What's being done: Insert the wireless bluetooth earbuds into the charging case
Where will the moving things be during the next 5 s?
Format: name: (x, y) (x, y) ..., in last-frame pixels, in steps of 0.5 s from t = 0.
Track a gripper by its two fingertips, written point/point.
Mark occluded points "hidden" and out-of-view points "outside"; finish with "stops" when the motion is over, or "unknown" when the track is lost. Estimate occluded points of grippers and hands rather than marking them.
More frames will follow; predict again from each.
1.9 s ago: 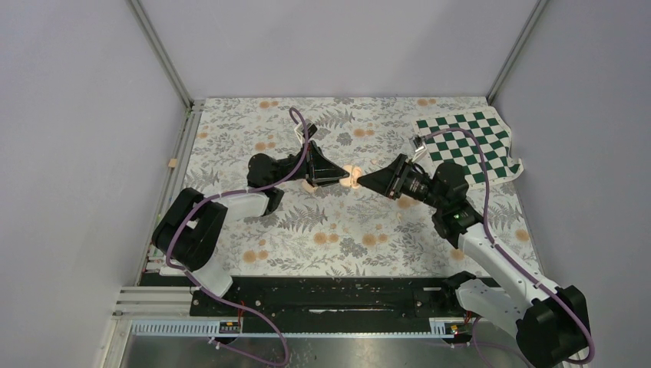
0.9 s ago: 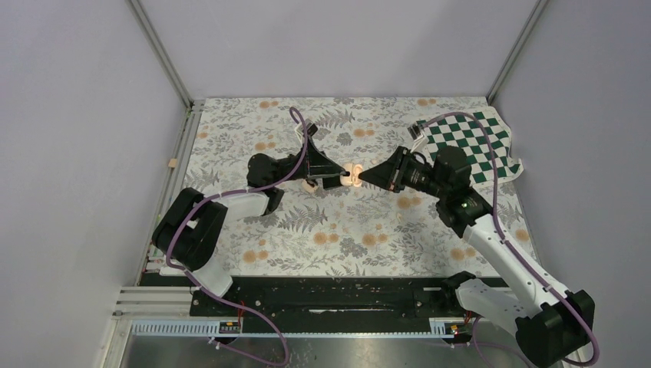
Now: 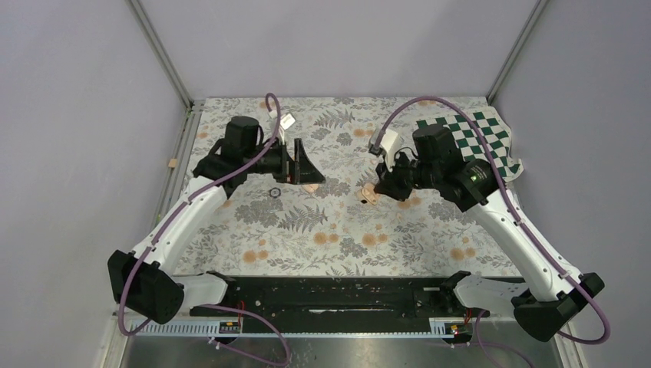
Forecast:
peach charging case: (368, 193) (351, 201) (345, 206) (345, 207) (344, 208) (348, 208) (347, 180) (343, 169) (338, 161) stops
robot's left gripper: (311, 177)/(325, 179) (327, 180)/(337, 188) (340, 188)/(347, 195) (343, 191)/(345, 194) (343, 195)/(343, 195) (346, 197)/(346, 197) (343, 172)/(343, 172) (329, 158)/(329, 158) (327, 153)/(327, 153) stops
robot's right gripper: (375, 189)/(376, 186) (356, 194)/(356, 192) (348, 198)/(348, 195) (347, 197)/(346, 195) (347, 199)/(347, 197) (346, 198)/(349, 181) (360, 160)/(383, 150) (353, 162)/(360, 181) (349, 157)/(352, 177) (342, 154)/(344, 171) (339, 158)/(341, 169)

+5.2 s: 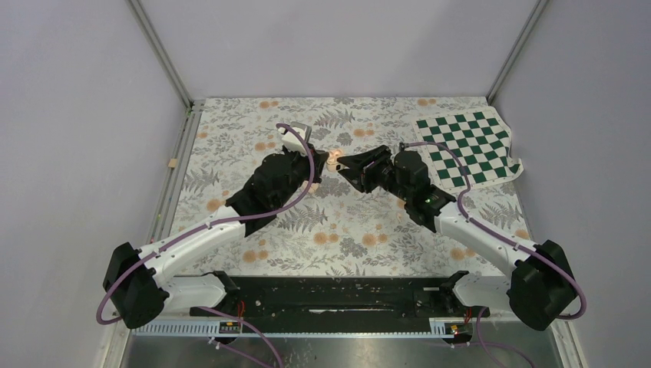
peach charging case: (336, 161) (334, 160) (335, 163) (340, 182) (343, 199) stops
robot's left gripper: (327, 153)/(327, 153) (324, 152)/(327, 153) (307, 153)/(337, 160) (292, 158)/(316, 162) (321, 196)/(333, 196) (331, 203)/(338, 203) (340, 200)/(344, 200) (343, 201)/(344, 201) (343, 201)/(345, 201) (342, 200)/(344, 200) (333, 201)/(342, 201)
robot's right gripper: (338, 159)/(340, 169) (337, 159)/(337, 168) (335, 161)/(337, 169) (347, 180)/(350, 182) (348, 200)/(349, 200) stops

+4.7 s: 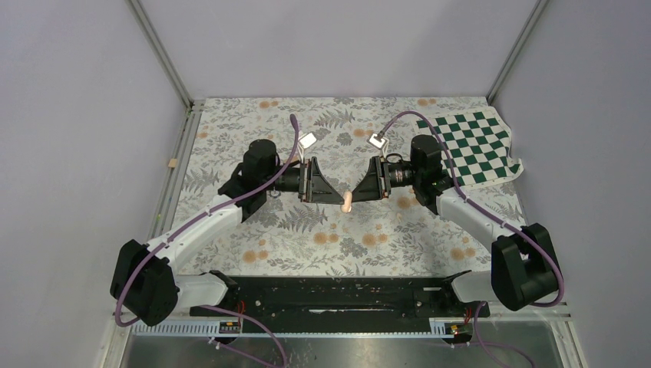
robot's left gripper: (341, 200)/(344, 200) (324, 193)/(338, 197) (330, 193)/(352, 205) (324, 188)/(347, 200) (315, 179)/(340, 189) (325, 197)/(334, 198) (337, 195)/(337, 195) (339, 197)/(339, 196) (341, 202)/(342, 202) (342, 198)/(342, 197) (331, 188)/(341, 193)

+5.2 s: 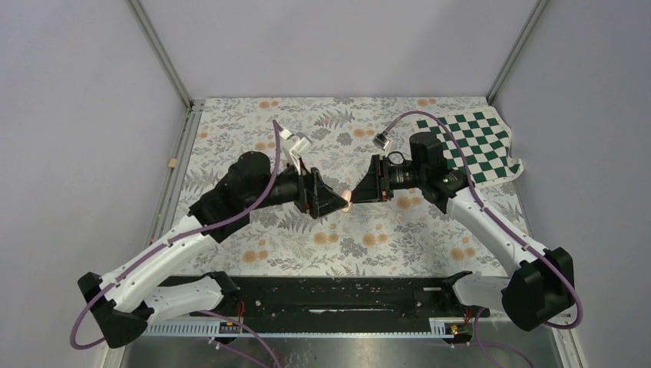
peach charging case: (347, 200) (347, 198) (346, 198) (344, 200) (343, 200) (344, 200) (344, 200) (344, 200) (343, 200) (338, 201) (333, 201)
robot's left gripper: (333, 190)/(347, 201) (328, 196)/(348, 208) (319, 188)/(340, 199) (311, 179)/(326, 183) (326, 193)/(334, 197) (333, 199)/(341, 203) (337, 196)/(343, 198) (339, 196)/(343, 198) (340, 197)/(342, 198) (335, 199)/(338, 200) (323, 196)/(327, 195)
robot's right gripper: (347, 199)/(350, 200) (348, 198)/(351, 199) (348, 197)/(351, 198) (348, 198)/(351, 200) (348, 199)/(351, 200) (348, 199)/(351, 200) (348, 199)/(351, 200) (348, 199)/(351, 200) (348, 199)/(351, 200) (344, 194)/(354, 198) (393, 201)/(409, 206)

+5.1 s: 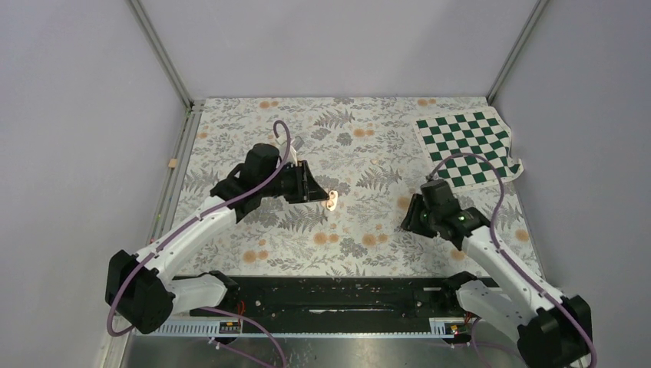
peach charging case: (332, 200) (332, 204) (333, 204) (333, 204) (334, 204) (342, 204) (347, 197) (345, 193) stops
small peach earbud: (399, 217) (399, 217) (399, 217) (399, 217) (399, 217) (378, 183) (366, 168) (352, 174) (348, 180) stops
robot's left gripper: (324, 196)/(328, 196) (326, 199)/(330, 199) (326, 200)/(330, 199) (327, 200)/(330, 200) (327, 200)/(331, 200) (338, 200)/(341, 199) (342, 193)/(345, 192) (340, 190)/(344, 188) stops
robot's right gripper: (401, 225)/(411, 227) (398, 211)/(409, 214) (396, 210)/(405, 213) (396, 211)/(403, 214) (397, 207)/(400, 208) (380, 179)/(383, 180) (364, 163)/(365, 164) (353, 169)/(354, 170) (347, 174)/(349, 174) stops

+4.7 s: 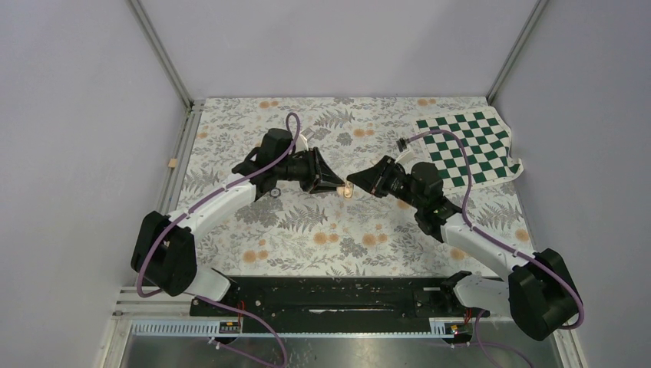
robot's right gripper: (348, 177)/(350, 177) (351, 175)/(352, 175) (354, 172)/(355, 172) (354, 170)/(356, 171) (366, 165)/(368, 166) (358, 168)/(359, 169) (348, 177)/(349, 177) (347, 178)/(349, 178) stops

